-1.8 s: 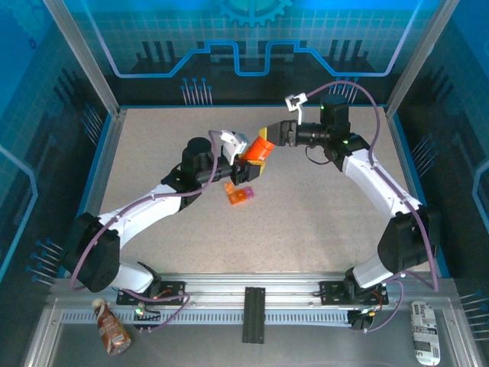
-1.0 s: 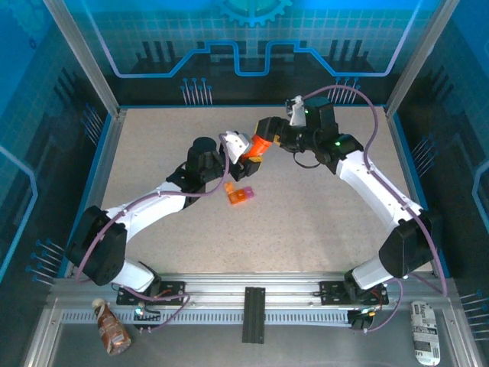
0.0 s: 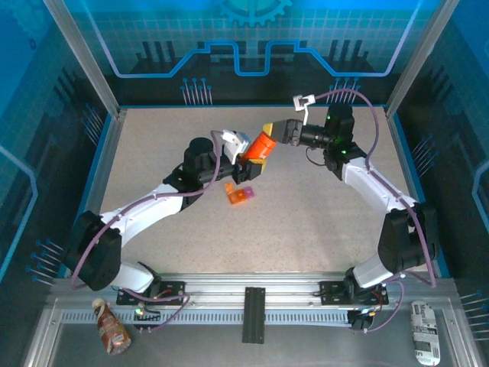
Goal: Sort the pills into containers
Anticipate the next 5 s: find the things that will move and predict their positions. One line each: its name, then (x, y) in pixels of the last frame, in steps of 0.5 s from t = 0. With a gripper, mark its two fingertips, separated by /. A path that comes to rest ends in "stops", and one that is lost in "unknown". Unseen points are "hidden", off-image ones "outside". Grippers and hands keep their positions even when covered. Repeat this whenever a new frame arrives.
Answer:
robot's left gripper: (256, 151)/(264, 161) (247, 146)/(257, 157) (250, 148)/(260, 160) (250, 148)/(260, 158) (253, 151)/(262, 161) (251, 148)/(260, 160) (253, 148)/(262, 160) (254, 149)/(263, 160) (258, 149)/(266, 160) (252, 145)/(262, 156) (254, 144)/(264, 156)
robot's right gripper: (264, 128)/(269, 128) (273, 128)/(286, 139) (258, 132)/(268, 140) (261, 132)/(266, 135) (274, 121)/(279, 125) (272, 124)/(285, 134) (259, 134)/(272, 142) (262, 135)/(270, 139) (262, 131)/(272, 132) (269, 119)/(283, 128) (263, 130)/(275, 137)

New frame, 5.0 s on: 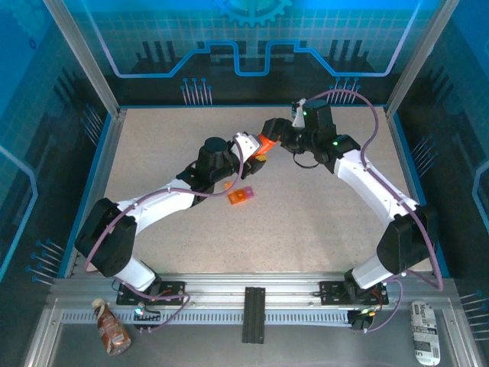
orange pill bottle: (261, 147) (260, 148) (257, 149) (257, 149) (259, 150) (261, 150) (253, 154) (244, 151) (239, 152) (231, 159) (224, 175)
orange bottle cap: (270, 136) (269, 138) (268, 138) (269, 137) (273, 136) (276, 135) (297, 136) (299, 174) (302, 185) stops
robot's left gripper: (254, 144)/(264, 156) (255, 146)/(264, 158) (257, 149)/(265, 160) (257, 148)/(265, 159) (262, 150)/(269, 161) (261, 150)/(268, 160) (252, 155)/(260, 164) (241, 151)/(251, 160) (236, 154)/(246, 162) (227, 160)/(238, 168) (221, 176)/(232, 183)
robot's right gripper: (263, 130)/(275, 138) (265, 132)/(272, 135) (264, 134)/(270, 132) (267, 133)/(273, 132) (272, 136)/(276, 134) (272, 134)/(278, 129) (294, 130)/(303, 130) (294, 173)/(306, 173) (292, 183)/(310, 183) (290, 162)/(316, 163) (268, 163)/(284, 161)

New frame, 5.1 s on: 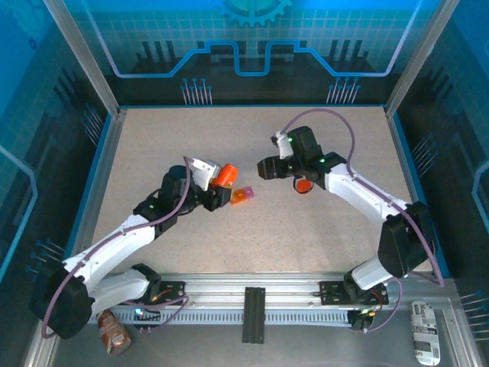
orange pill bottle: (223, 179) (222, 193) (223, 199) (225, 204) stops
robot's left gripper: (220, 182)/(231, 189) (218, 199)/(229, 203) (218, 206)/(229, 210) (219, 211)/(230, 214) (221, 209)/(232, 212) (220, 211)/(231, 214) (220, 209)/(232, 212) (217, 211)/(229, 213) (219, 208)/(231, 210) stops
robot's right gripper: (260, 169)/(275, 165) (249, 189)/(260, 187) (246, 188)/(257, 186) (246, 190)/(257, 188) stops

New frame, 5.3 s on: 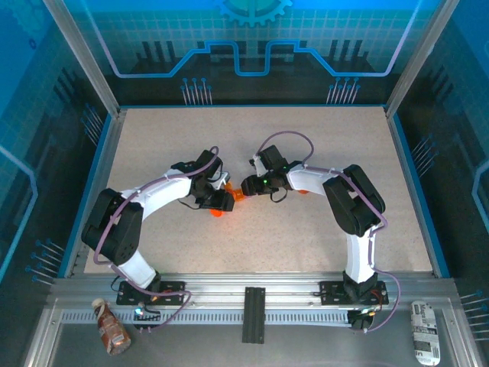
orange pill bottle: (223, 203) (224, 203) (224, 203) (225, 200) (226, 184) (228, 167) (238, 143) (248, 138) (248, 141) (248, 144) (248, 148)
robot's left gripper: (217, 208)/(229, 209) (218, 206)/(231, 208) (218, 209)/(230, 211) (219, 206)/(231, 208) (220, 198)/(231, 201) (226, 172)/(236, 177) (238, 145)/(247, 154) (249, 134)/(258, 147) (249, 139)/(257, 151) (248, 141)/(257, 154) (248, 145)/(256, 157)
robot's right gripper: (244, 191)/(255, 189) (244, 191)/(255, 189) (244, 190)/(255, 189) (243, 189)/(254, 188) (248, 175)/(261, 175) (256, 163)/(274, 161) (279, 158)/(300, 159) (291, 169)/(310, 170) (293, 184)/(312, 184) (293, 187)/(310, 186) (297, 188)/(308, 187)

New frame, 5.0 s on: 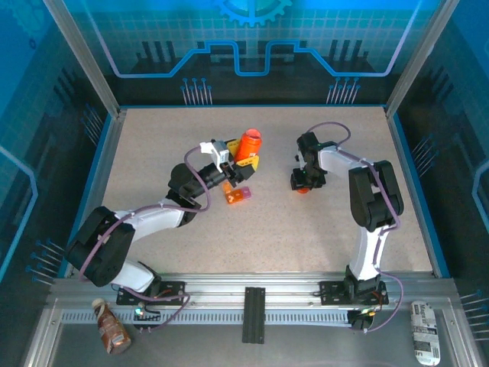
orange pill bottle: (248, 148) (247, 161) (249, 164) (253, 166) (254, 167) (255, 170) (256, 171) (256, 171) (254, 171) (253, 168) (255, 165)
orange bottle cap: (303, 186) hidden (277, 139) (271, 148) (264, 154) (264, 157) (266, 160) (266, 161) (261, 161) (259, 157) (261, 153)
robot's left gripper: (248, 145)/(256, 157) (247, 158)/(255, 169) (249, 162)/(257, 173) (253, 162)/(260, 174) (255, 163)/(262, 176) (256, 166)/(262, 179) (256, 167)/(263, 179) (257, 168)/(263, 180) (253, 168)/(260, 180) (250, 165)/(259, 176) (253, 159)/(262, 171)
robot's right gripper: (297, 188)/(308, 187) (282, 153)/(293, 152) (276, 141)/(285, 138) (269, 151)/(278, 147) (263, 157)/(271, 153) (262, 160)/(269, 156) (264, 164)/(271, 160) (263, 165)/(270, 162) (257, 164)/(265, 162) (253, 160)/(264, 158) (250, 160)/(266, 158)

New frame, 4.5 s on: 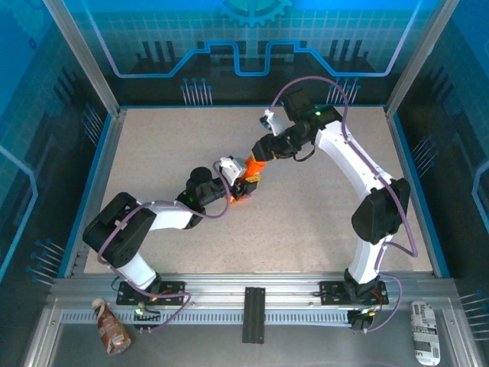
orange pill bottle: (253, 168) (255, 165) (257, 162) (261, 164) (261, 167) (261, 167) (260, 166) (260, 165) (259, 163) (257, 158) (259, 162)
orange bottle cap: (259, 157) (261, 153) (263, 150) (267, 151) (267, 154) (267, 154) (266, 154) (265, 153) (263, 150) (262, 144) (265, 150)
robot's left gripper: (250, 165)/(259, 176) (253, 159)/(262, 171) (254, 160)/(263, 172) (263, 162)/(268, 175) (264, 165)/(268, 177) (263, 165)/(268, 177) (264, 165)/(268, 176) (262, 165)/(267, 176) (258, 161)/(266, 171) (257, 155)/(264, 166) (262, 165)/(265, 176)
robot's right gripper: (253, 160)/(264, 158) (250, 160)/(266, 158) (268, 148)/(286, 144) (269, 152)/(284, 139) (261, 154)/(275, 142) (261, 154)/(273, 145) (260, 156)/(270, 149) (259, 155)/(269, 151) (256, 149)/(269, 149) (269, 139)/(285, 135) (264, 148)/(278, 136)

